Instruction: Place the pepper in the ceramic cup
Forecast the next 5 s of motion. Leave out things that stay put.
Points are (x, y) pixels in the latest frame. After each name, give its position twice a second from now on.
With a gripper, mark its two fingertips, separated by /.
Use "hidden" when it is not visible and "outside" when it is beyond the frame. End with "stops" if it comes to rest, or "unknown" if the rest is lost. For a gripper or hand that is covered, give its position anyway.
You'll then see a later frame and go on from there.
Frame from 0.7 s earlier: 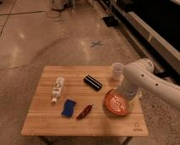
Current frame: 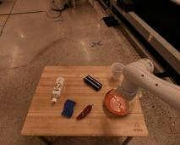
robot's right gripper: (126, 110)/(109, 94) (126, 110)/(109, 94) (126, 110)/(109, 94) (121, 109)/(105, 94) (102, 108)/(86, 97) (99, 110)/(85, 99) (97, 113)/(84, 101) (95, 113)/(81, 100) (95, 114)/(81, 102) (91, 113)/(84, 107) (88, 110)/(87, 109)

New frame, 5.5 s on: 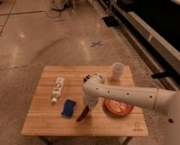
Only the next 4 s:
dark red pepper: (84, 113) (83, 106) (89, 84) (107, 72) (114, 63) (118, 61) (121, 61) (120, 64) (118, 69)
robot's right gripper: (87, 108)/(86, 108) (86, 100)/(85, 99) (92, 79)/(91, 78) (109, 70)/(108, 69) (116, 60)/(115, 60) (122, 58)/(122, 58) (125, 61)/(120, 57) (127, 64)/(117, 53) (128, 64)/(117, 52)

